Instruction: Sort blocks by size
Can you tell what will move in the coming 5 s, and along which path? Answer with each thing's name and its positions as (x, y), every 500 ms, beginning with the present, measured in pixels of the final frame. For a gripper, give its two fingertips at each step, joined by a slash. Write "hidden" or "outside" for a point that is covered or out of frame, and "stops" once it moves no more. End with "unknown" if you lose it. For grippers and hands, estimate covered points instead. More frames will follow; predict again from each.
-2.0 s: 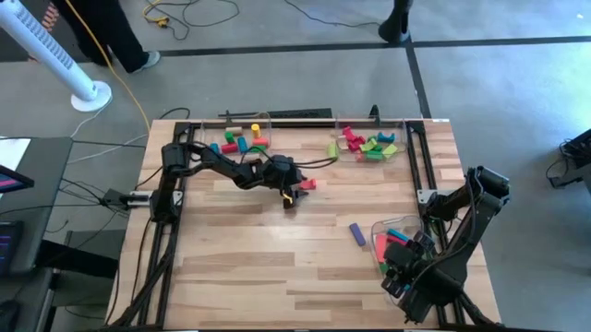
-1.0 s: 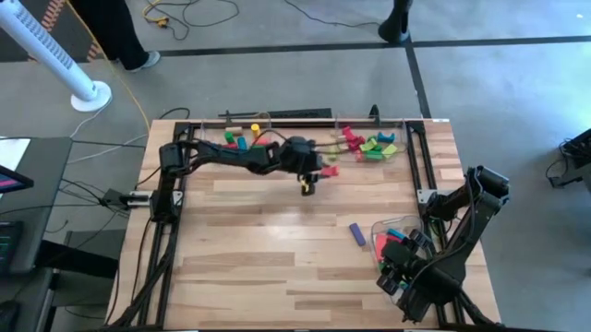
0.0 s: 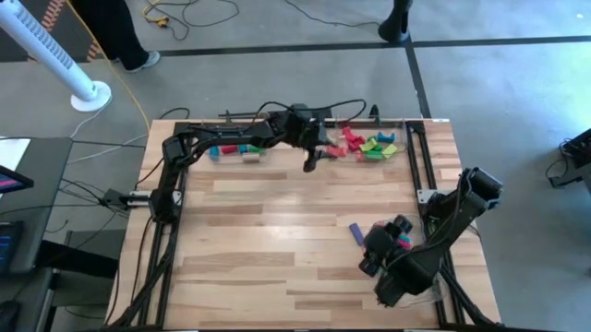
red arch block: (336, 151) (321, 177) (294, 162) (271, 166) (273, 175) (280, 183) (287, 192) stops
robot's left gripper: (337, 149)/(336, 156) (321, 179)/(316, 186) (298, 159)/(295, 168) (269, 159)/(268, 168) (279, 179)/(278, 188) (290, 188)/(289, 196) (292, 190)/(291, 199) (293, 185)/(292, 194) stops
robot's right gripper: (364, 239)/(376, 225) (350, 197)/(362, 183) (352, 176)/(364, 161) (355, 164)/(363, 145) (329, 183)/(330, 164) (303, 196)/(304, 178) (297, 201)/(297, 182) stops

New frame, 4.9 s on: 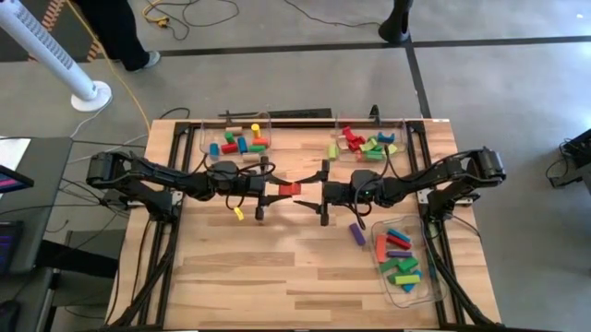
red arch block: (289, 189) (289, 189) (291, 189) (313, 172) (349, 145) (357, 140) (360, 138) (362, 136) stops
robot's left gripper: (293, 186)/(292, 195) (293, 186)/(292, 194) (293, 185)/(292, 195) (278, 165)/(280, 181) (265, 182)/(266, 196) (278, 203)/(278, 217) (280, 205)/(279, 219) (280, 207)/(279, 221) (280, 208)/(280, 222) stops
robot's right gripper: (293, 203)/(294, 184) (293, 199)/(294, 185) (294, 198)/(294, 186) (311, 183)/(313, 172) (356, 138)/(363, 131) (363, 143)/(370, 137) (358, 141)/(368, 132) (352, 154)/(360, 143) (340, 205)/(343, 191) (345, 220)/(349, 206) (354, 229)/(359, 215)

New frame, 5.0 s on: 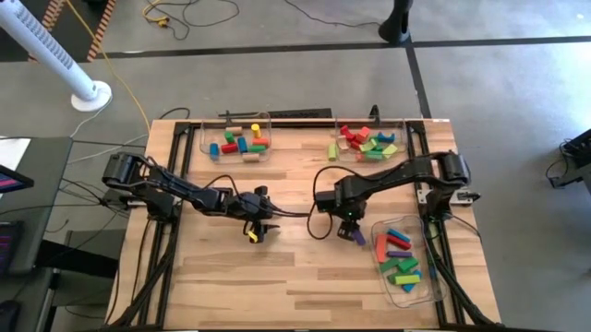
robot's right gripper: (354, 229)/(359, 215) (349, 233)/(354, 220) (350, 233)/(354, 220) (354, 236)/(358, 223) (356, 236)/(357, 231) (344, 242)/(345, 237) (347, 231)/(347, 225) (375, 232)/(377, 226) (394, 233)/(397, 228) (392, 234)/(399, 225) (386, 230)/(395, 219)

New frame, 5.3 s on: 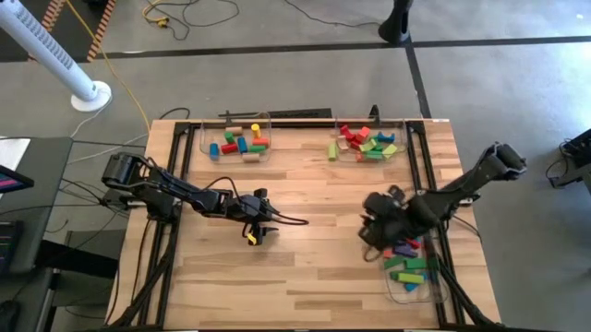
lime green block: (332, 151) (332, 151) (332, 151) hidden hidden hidden hidden (306, 152) stops
robot's left gripper: (280, 215)/(278, 229) (280, 215)/(278, 229) (281, 214)/(279, 229) (281, 214)/(279, 229) (281, 214)/(279, 229) (281, 214)/(279, 229) (286, 206)/(286, 220) (288, 166)/(293, 178) (298, 150)/(305, 160) (297, 151)/(305, 160) (286, 152)/(292, 164)
robot's right gripper: (362, 216)/(370, 205) (326, 176)/(334, 167) (324, 166)/(333, 159) (327, 158)/(336, 152) (325, 162)/(334, 156) (317, 165)/(325, 158) (318, 162)/(327, 155) (322, 190)/(329, 182) (331, 209)/(339, 200) (337, 215)/(345, 206) (323, 204)/(331, 195)

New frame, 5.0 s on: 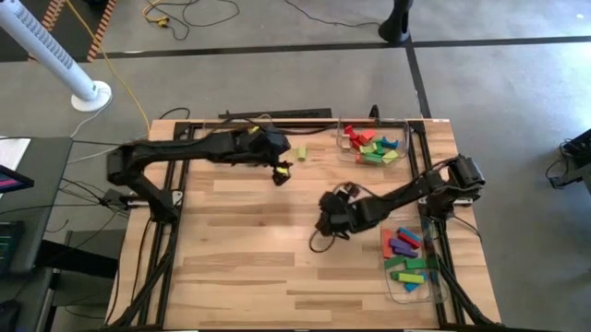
lime green block: (302, 153) (302, 153) (310, 152) (318, 153) (324, 153) (331, 153) (339, 153) (346, 155) (350, 164) (352, 177) (355, 189)
robot's left gripper: (286, 152)/(292, 164) (259, 188)/(262, 203) (264, 202)/(268, 216) (270, 207)/(273, 221) stops
robot's right gripper: (323, 204)/(331, 195) (302, 165)/(309, 156) (309, 142)/(316, 137) (309, 149)/(316, 143) (307, 146)/(312, 140) (321, 142)/(324, 135) (325, 139)/(325, 131) (338, 144)/(335, 137) (346, 155)/(343, 147) (343, 173)/(339, 166) (344, 183)/(342, 175)

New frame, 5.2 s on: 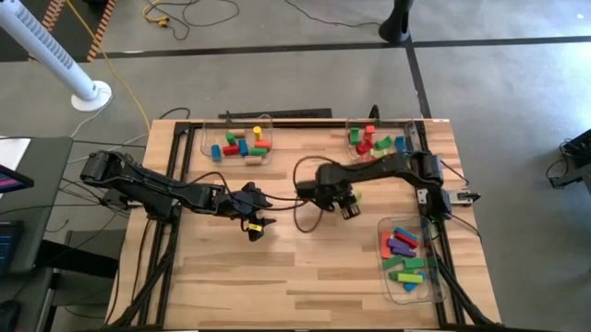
lime green block: (356, 195) hidden hidden hidden hidden hidden hidden hidden hidden hidden (280, 231)
robot's left gripper: (273, 207)/(275, 221) (274, 207)/(276, 221) (274, 207)/(277, 221) (276, 207)/(278, 221) (280, 206)/(280, 222) (289, 214)/(286, 230) (289, 223)/(285, 240) (288, 227)/(285, 244) (287, 227)/(285, 242) stops
robot's right gripper: (351, 196)/(347, 186) (367, 207)/(361, 193) (367, 215)/(361, 203) (364, 213)/(360, 205) (330, 219)/(327, 210) (303, 229)/(299, 220) (292, 231)/(288, 221) (293, 228)/(290, 218) (289, 229)/(286, 219) stops

